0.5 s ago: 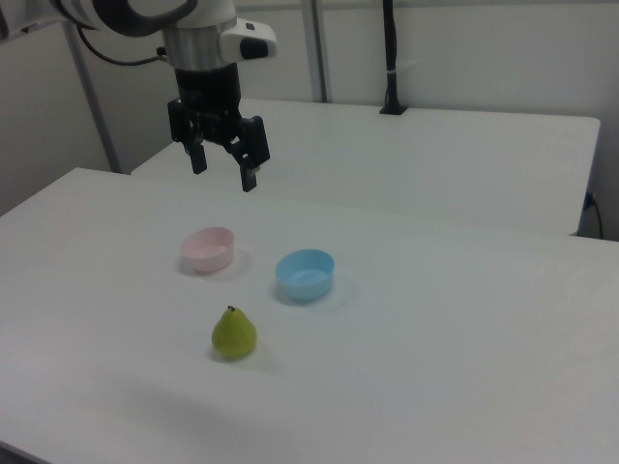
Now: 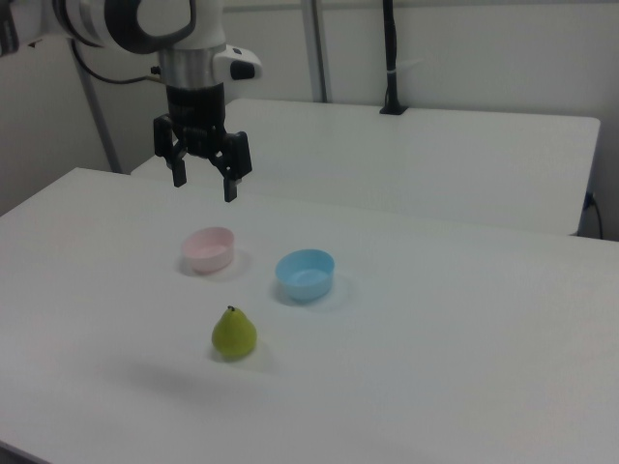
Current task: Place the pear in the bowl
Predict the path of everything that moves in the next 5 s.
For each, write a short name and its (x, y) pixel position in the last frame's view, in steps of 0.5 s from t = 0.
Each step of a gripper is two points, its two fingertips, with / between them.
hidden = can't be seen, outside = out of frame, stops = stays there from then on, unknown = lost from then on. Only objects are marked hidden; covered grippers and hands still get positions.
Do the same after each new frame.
green pear: (234, 334) (234, 334) (234, 334) (234, 334) (235, 333) (231, 318) (219, 280) (210, 249) (211, 246) (212, 243) (213, 241)
gripper: (231, 199)/(184, 186) (236, 206)/(190, 195) (270, 269)/(226, 268) (260, 310)/(214, 313) (257, 330)/(212, 334) (248, 330)/(214, 334) (251, 295)/(218, 299) (217, 244)/(186, 246) (205, 230)/(176, 230) (216, 238)/(187, 238) (218, 225)/(182, 224)

